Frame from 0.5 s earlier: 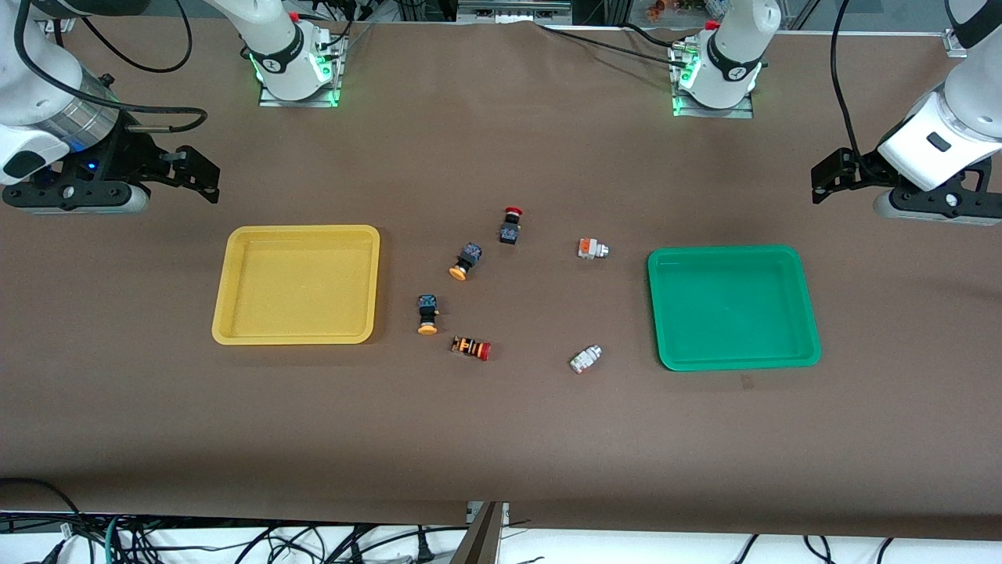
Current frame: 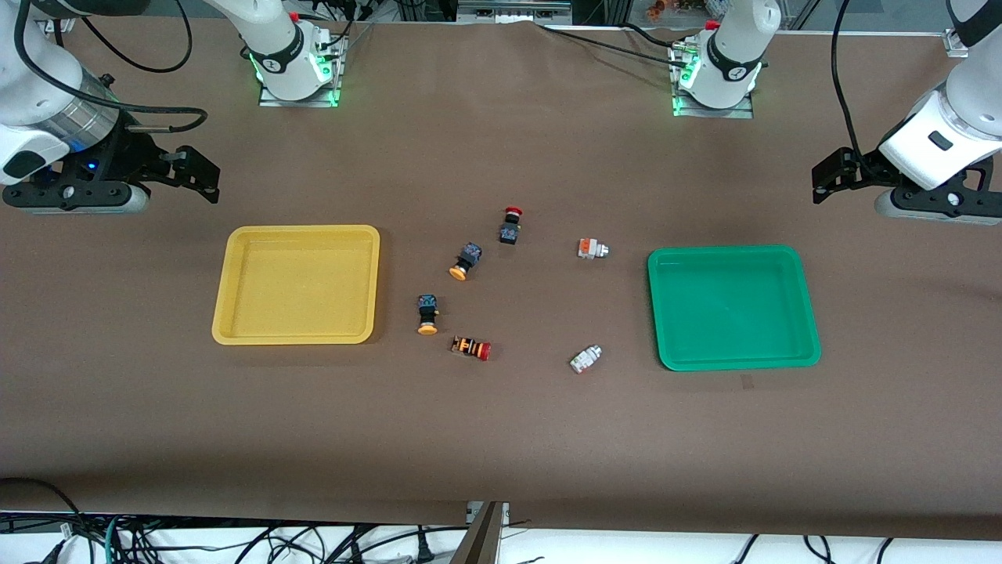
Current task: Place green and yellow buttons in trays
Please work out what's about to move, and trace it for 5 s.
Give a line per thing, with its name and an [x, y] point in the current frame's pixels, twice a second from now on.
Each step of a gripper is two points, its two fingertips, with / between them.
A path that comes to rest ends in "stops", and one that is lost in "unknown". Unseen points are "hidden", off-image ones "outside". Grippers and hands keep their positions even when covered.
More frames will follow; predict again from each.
yellow button with teal-black body: [427, 313] [427, 313] [427, 313] [427, 313] [427, 313] [416, 312] [397, 310] [377, 308] [324, 300] [266, 290] [266, 289]
robot's left gripper: [816, 197]/[879, 203] [813, 193]/[876, 199] [794, 197]/[855, 205] [719, 245]/[773, 260] [623, 325]/[664, 351] [574, 343]/[608, 371] [568, 345]/[593, 370] [582, 341]/[592, 352] [691, 298]/[703, 309] [670, 300]/[685, 314] [637, 269]/[660, 308]
robot's right gripper: [151, 200]/[214, 199] [157, 199]/[220, 198] [173, 205]/[235, 201] [243, 252]/[299, 245] [333, 278]/[382, 273] [392, 318]/[433, 318] [419, 329]/[448, 329] [400, 325]/[415, 324] [299, 311]/[314, 308] [253, 295]/[281, 290] [324, 287]/[357, 288]

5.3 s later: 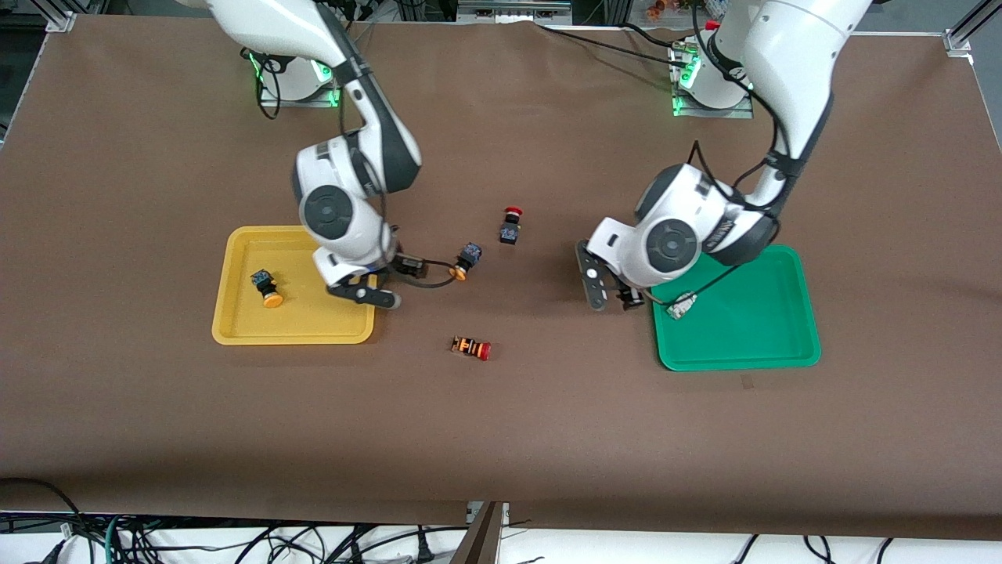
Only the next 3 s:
yellow button with blue-black body: [465, 262] [465, 262] [420, 267] [372, 274] [333, 276] [324, 280] [323, 282]
robot's left gripper: [612, 252]/[623, 294] [588, 238]/[591, 276] [584, 229]/[585, 266] [585, 239]/[585, 259] [608, 258]/[609, 275] [713, 279]/[721, 296] [723, 294]/[734, 316]
robot's right gripper: [383, 268]/[415, 275] [439, 264]/[466, 278] [453, 265]/[472, 275] [391, 282]/[405, 285] [316, 286]/[331, 287] [312, 291]/[340, 294] [303, 290]/[347, 291]

